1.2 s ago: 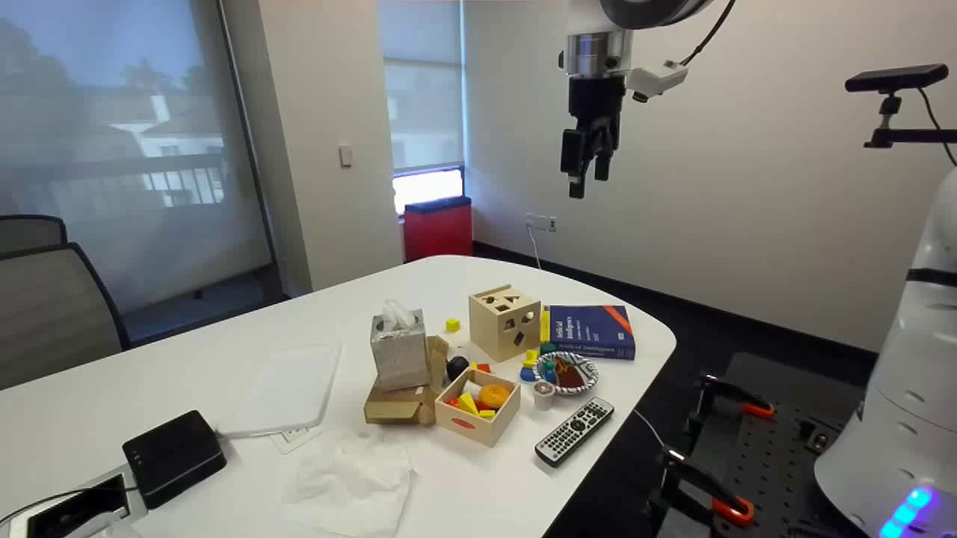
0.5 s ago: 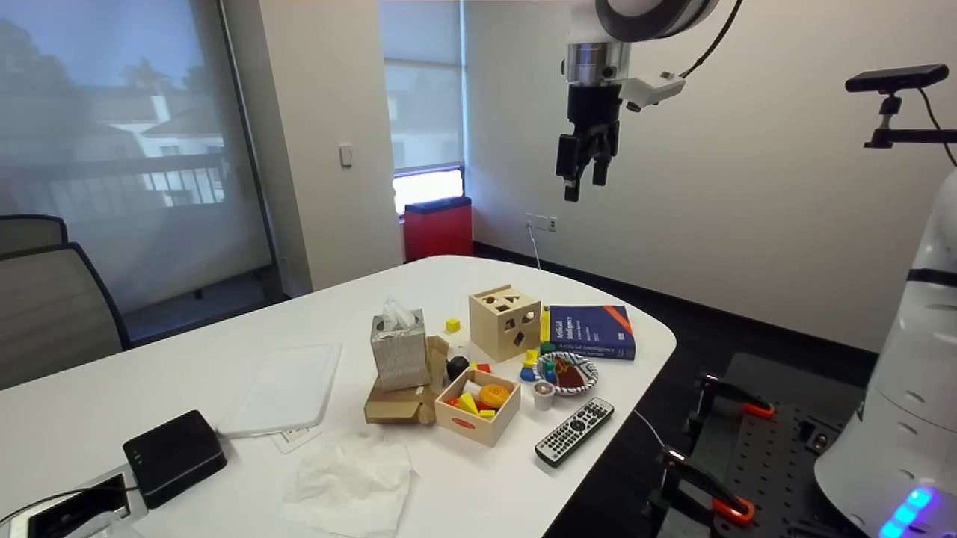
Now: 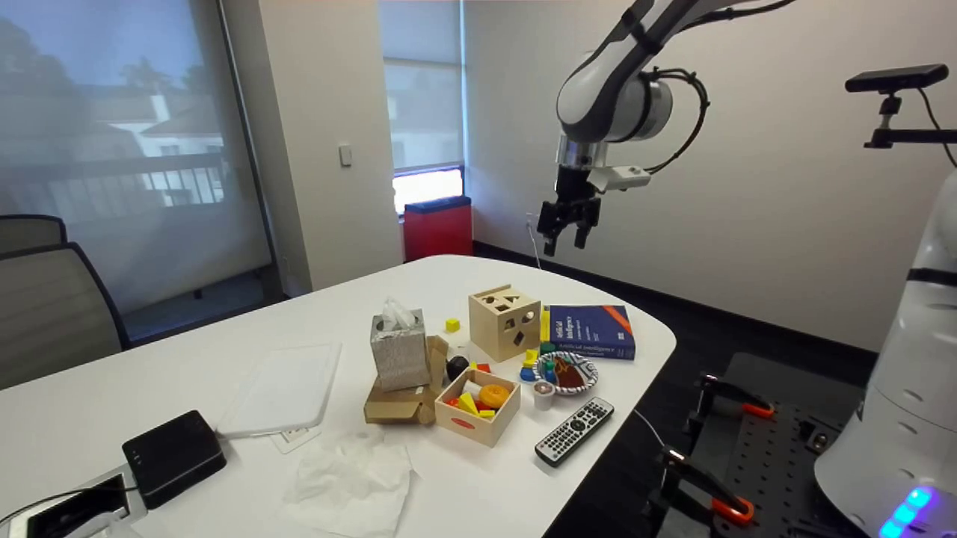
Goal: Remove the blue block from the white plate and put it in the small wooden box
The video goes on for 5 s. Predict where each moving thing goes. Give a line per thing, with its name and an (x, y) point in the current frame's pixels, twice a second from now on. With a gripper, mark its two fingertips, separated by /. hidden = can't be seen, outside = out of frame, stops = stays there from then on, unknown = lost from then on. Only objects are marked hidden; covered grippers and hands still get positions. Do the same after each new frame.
gripper: (578, 245)/(551, 253) (567, 299)/(539, 304) (566, 332)/(538, 337) (570, 358)/(541, 361) (575, 366)/(543, 368) (579, 367)/(546, 369) (585, 363)/(551, 368) (579, 362)/(546, 369) (577, 368)/(551, 374) (575, 369)/(553, 374) (570, 362)/(548, 366)

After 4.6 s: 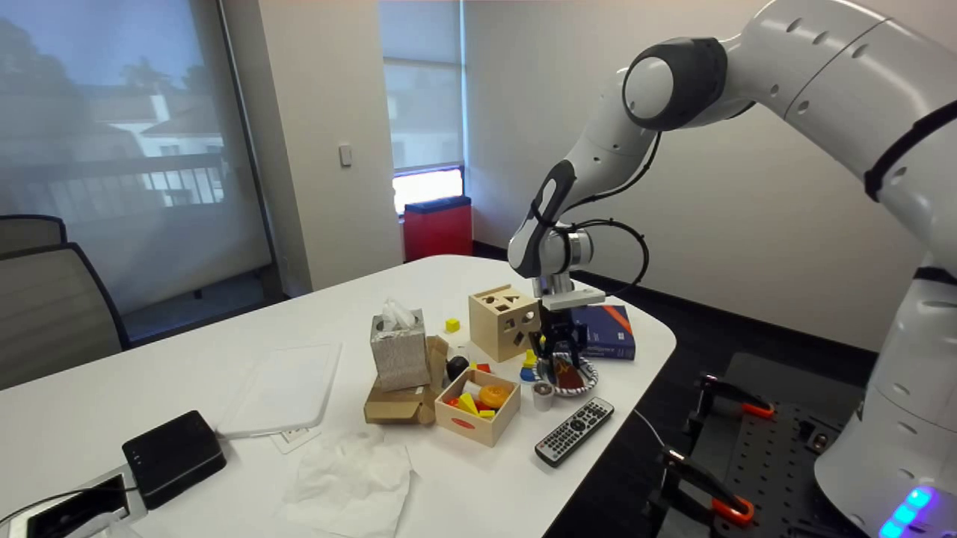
blue block: (553, 366) (553, 351) (538, 340) (520, 335) (504, 343) (494, 361) (483, 375) (477, 382) stops
gripper: (575, 369)/(553, 374) (568, 357)/(546, 362) (557, 332)/(535, 337) (533, 327)/(513, 332) (515, 332)/(499, 339) (506, 351)/(494, 360) (493, 364)/(481, 373) (486, 370)/(475, 379) (484, 367)/(468, 380) (482, 347)/(465, 360) (478, 283)/(459, 290)

